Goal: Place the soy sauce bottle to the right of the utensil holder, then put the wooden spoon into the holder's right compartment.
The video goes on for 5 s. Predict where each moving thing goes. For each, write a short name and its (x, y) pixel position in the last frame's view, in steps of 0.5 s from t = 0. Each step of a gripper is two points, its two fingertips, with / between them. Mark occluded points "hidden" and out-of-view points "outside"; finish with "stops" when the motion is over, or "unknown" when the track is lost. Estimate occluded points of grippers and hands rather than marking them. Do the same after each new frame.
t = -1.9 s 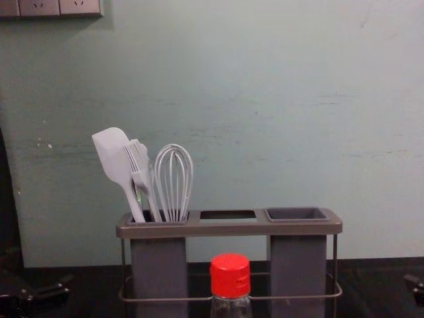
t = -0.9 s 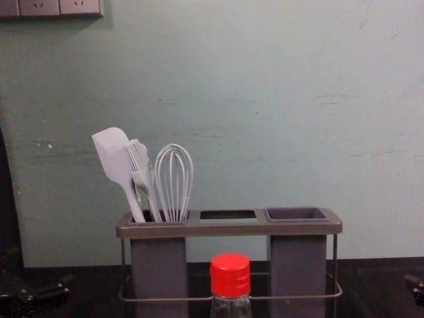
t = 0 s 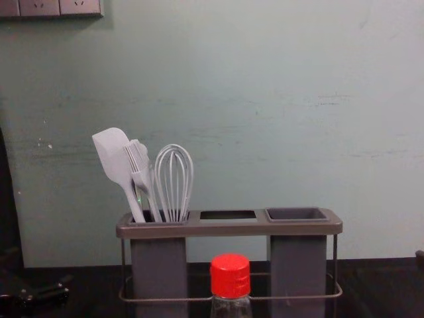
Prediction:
soy sauce bottle with red cap: (231, 292) (231, 292) (231, 292) (231, 292) (231, 292) (231, 292) (235, 290) (256, 282) (278, 275) (315, 271) (364, 271)
robot's right gripper: (421, 261)/outside (421, 282)/outside outside/(360, 274) outside/(275, 271) (212, 302)/(247, 261) (193, 299)/(231, 260) (198, 293)/(227, 264) (207, 284)/(222, 270) (217, 252)/(232, 236) (348, 203)/(360, 191) (413, 211)/outside

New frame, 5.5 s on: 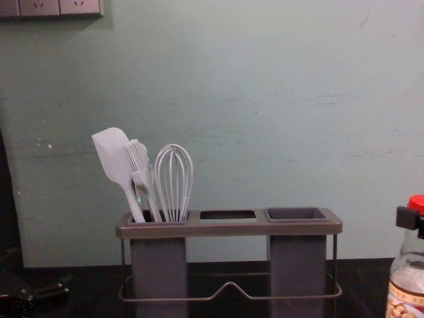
soy sauce bottle with red cap: (412, 270) (392, 266) (377, 267) (374, 269) (371, 269) (369, 268) stops
robot's right gripper: (402, 217)/(415, 208) (378, 213)/(391, 205) (362, 218)/(375, 210) (358, 222)/(371, 214) (356, 226)/(372, 217) (349, 230)/(380, 212) (348, 230)/(382, 211) (357, 213)/(392, 194) (382, 183)/(415, 161) (372, 239)/(401, 207) outside

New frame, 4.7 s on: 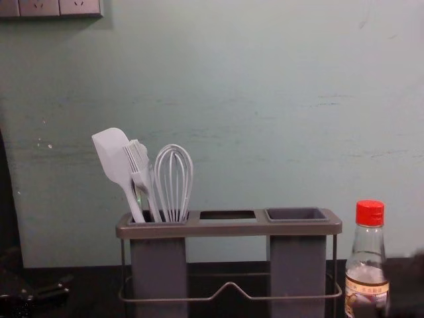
wooden spoon: hidden hidden hidden hidden hidden hidden hidden hidden hidden (358, 259) (342, 214)
robot's right gripper: (358, 312)/(385, 270) outside outside outside outside outside outside outside outside (293, 267)/(324, 236) (286, 139)/(323, 118)

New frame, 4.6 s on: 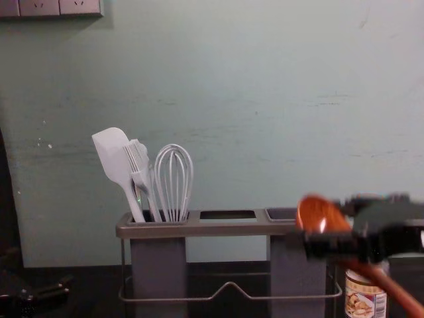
wooden spoon: (358, 259) (338, 202) (318, 146) (297, 89) (278, 103) (265, 113) (265, 128) (268, 147) (273, 167) (277, 179) (278, 187)
robot's right gripper: (290, 238)/(323, 210) (289, 114)/(327, 95) (288, 38)/(327, 28) (242, 29)/(283, 21) (229, 49)/(267, 39) (218, 61)/(255, 51) (217, 75)/(254, 65) (219, 94)/(256, 83) (227, 117)/(264, 105) (231, 134)/(268, 120) (235, 144)/(272, 130)

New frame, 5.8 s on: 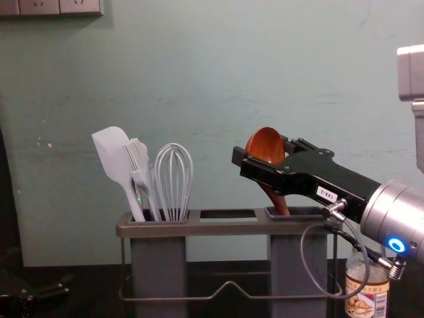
wooden spoon: (280, 200) (281, 209) (281, 213) stops
robot's right gripper: (236, 155)/(272, 141) (233, 156)/(276, 140) (233, 156)/(276, 139) (242, 132)/(289, 110) (278, 112)/(330, 93) (346, 129)/(404, 115) (391, 188)/outside (404, 270)/outside (397, 299)/outside (394, 303)/outside (394, 303)/outside

